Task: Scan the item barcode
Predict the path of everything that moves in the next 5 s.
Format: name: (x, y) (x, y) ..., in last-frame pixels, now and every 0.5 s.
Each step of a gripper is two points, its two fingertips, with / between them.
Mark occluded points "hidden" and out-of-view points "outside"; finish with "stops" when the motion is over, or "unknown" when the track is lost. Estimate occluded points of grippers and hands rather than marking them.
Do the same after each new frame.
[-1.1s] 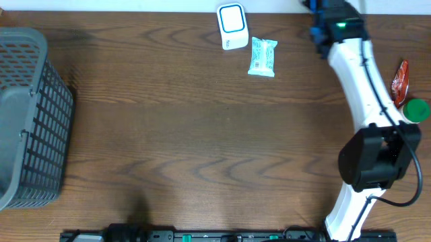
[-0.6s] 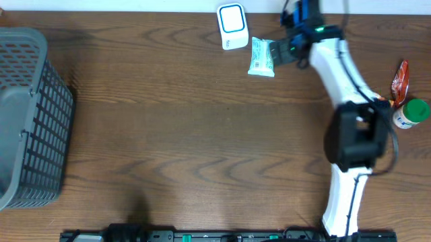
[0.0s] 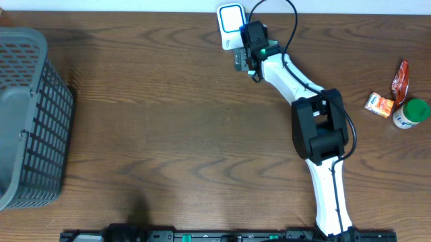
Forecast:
light teal wipes packet: (263, 57) (274, 58) (304, 65) (342, 78) (365, 85) stops
robot's right gripper: (244, 59)/(272, 58) (261, 59)/(279, 61) (304, 67)/(313, 69) (384, 67)/(400, 74) outside outside outside outside outside (414, 217)/outside (347, 131)/(403, 131)

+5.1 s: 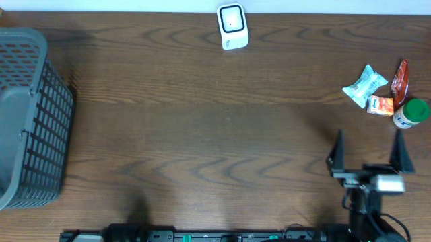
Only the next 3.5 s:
robot's left gripper: (80, 230)/(122, 233) (80, 230)/(122, 233) (80, 230)/(122, 233) (79, 226)/(122, 230) (106, 141)/(141, 145) (121, 143)/(152, 147) (111, 139)/(143, 140) (110, 138)/(142, 139)
robot's right gripper: (340, 129)/(392, 128) (319, 132)/(360, 131) (316, 137)/(355, 137) stops

